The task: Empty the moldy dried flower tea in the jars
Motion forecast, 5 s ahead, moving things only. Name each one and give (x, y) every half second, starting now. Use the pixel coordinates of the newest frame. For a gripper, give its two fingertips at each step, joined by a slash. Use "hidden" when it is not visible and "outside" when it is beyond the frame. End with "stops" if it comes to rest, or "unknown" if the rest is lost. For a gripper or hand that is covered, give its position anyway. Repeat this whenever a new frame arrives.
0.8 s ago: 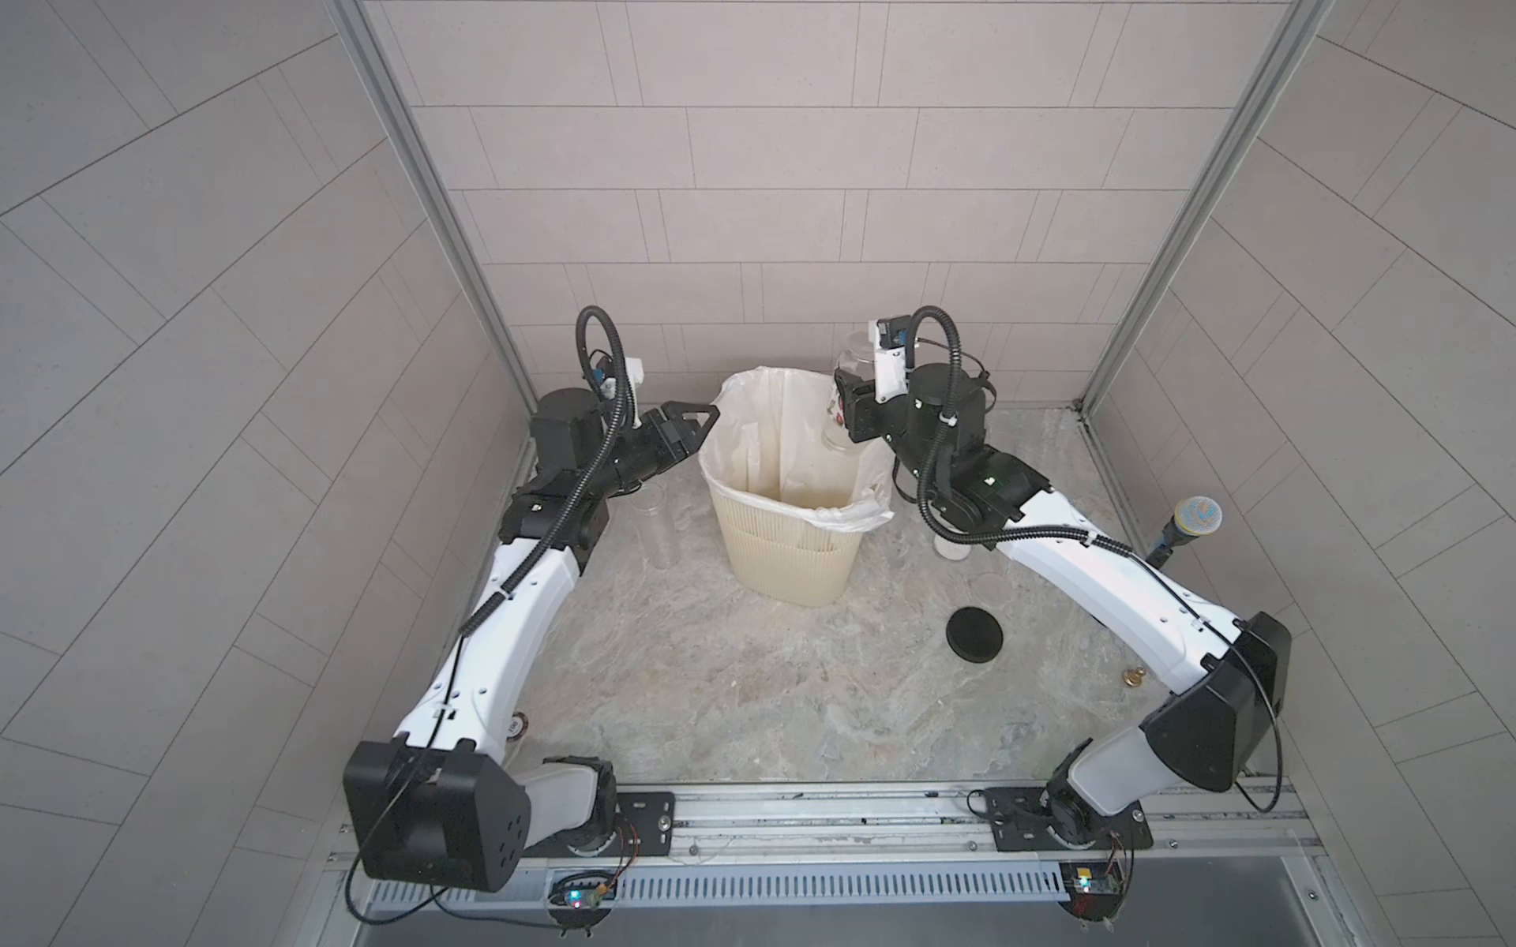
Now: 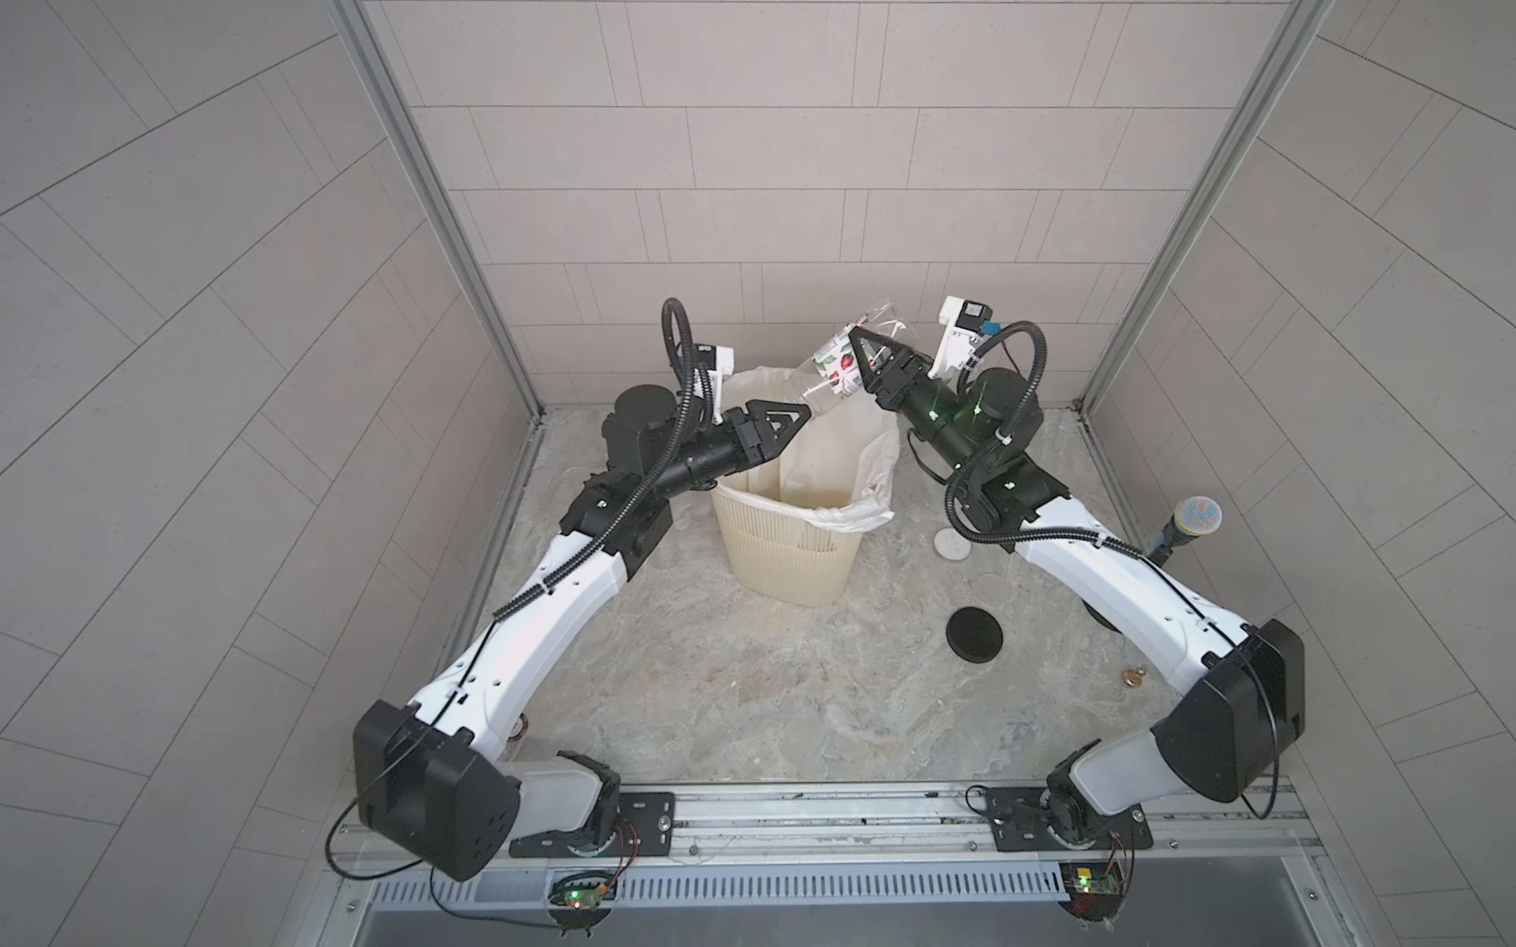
clear plastic jar with label: (850, 355) (846, 357) (842, 359) (791, 355) (658, 379) (560, 433) (535, 507) (528, 530) (522, 538) stops
left gripper: (810, 412)/(801, 421) (812, 399)/(802, 410) (814, 386)/(803, 398) (769, 369)/(757, 383) (635, 382)/(656, 393) (540, 451)/(582, 455) (514, 503)/(561, 502) (507, 516)/(554, 513) (502, 523)/(548, 518) (496, 518)/(545, 513) (488, 497)/(540, 493)
right gripper: (850, 331)/(860, 362) (853, 333)/(861, 361) (855, 334)/(862, 360) (912, 332)/(919, 358) (924, 366)/(933, 399) (920, 391)/(927, 425) (923, 405)/(930, 438) stops

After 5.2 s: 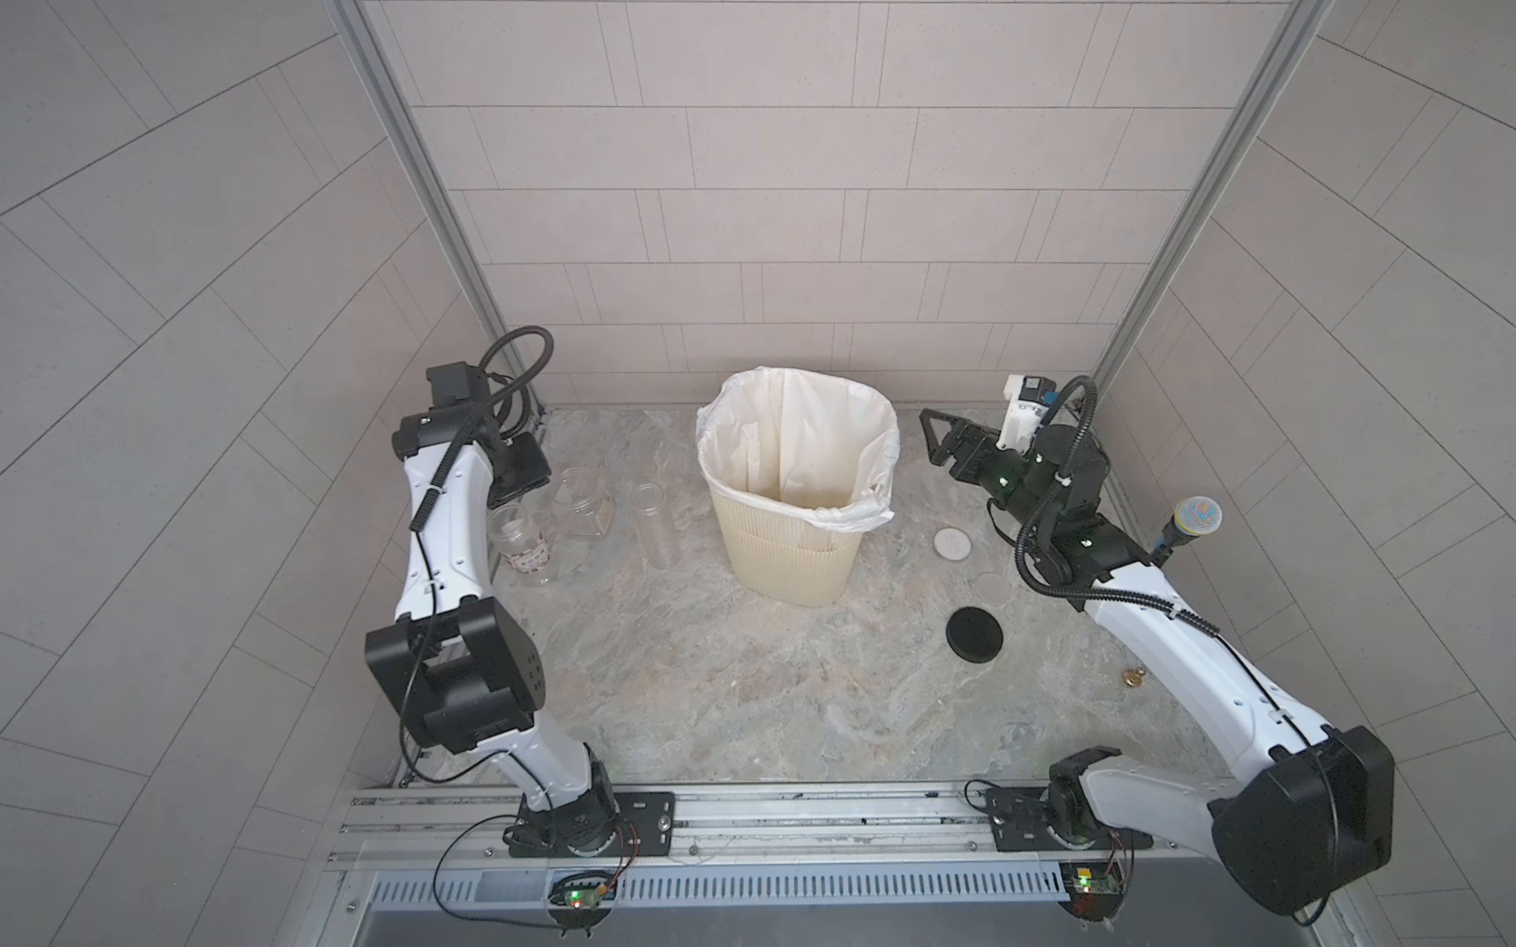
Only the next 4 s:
left gripper: (483, 485)/(535, 481) (518, 476)/(569, 474) (568, 521)/(624, 520) (585, 546)/(649, 546) (580, 532)/(644, 532) stops
right gripper: (921, 412)/(929, 445) (936, 434)/(950, 461) (982, 491)/(1021, 501) (1012, 535)/(1067, 535) (993, 530)/(1052, 535) stops

